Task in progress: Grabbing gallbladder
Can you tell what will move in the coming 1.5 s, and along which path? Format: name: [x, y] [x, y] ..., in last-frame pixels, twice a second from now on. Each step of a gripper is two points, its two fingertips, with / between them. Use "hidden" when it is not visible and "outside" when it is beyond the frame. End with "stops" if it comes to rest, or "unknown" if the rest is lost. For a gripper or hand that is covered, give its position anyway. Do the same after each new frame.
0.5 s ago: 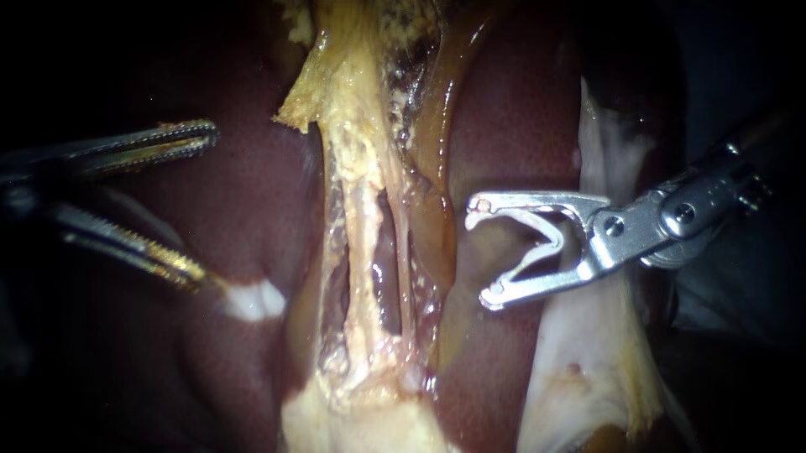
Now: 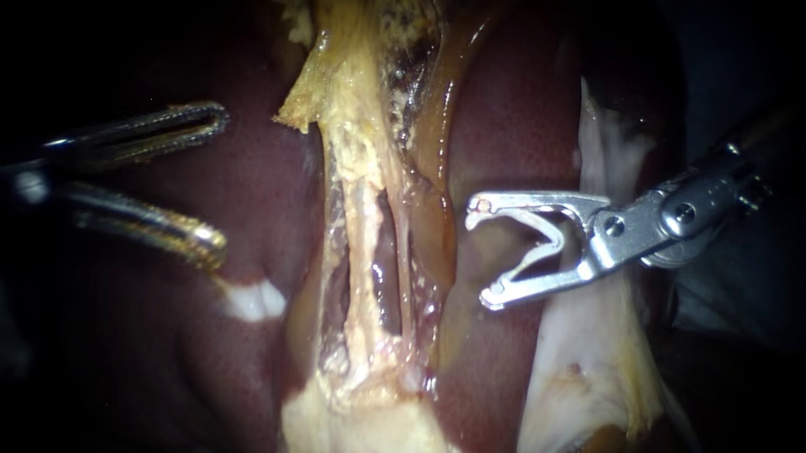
left gripper: [225, 116]/[222, 253] [278, 73]/[307, 147] [306, 68]/[339, 131] [349, 88]/[354, 99]

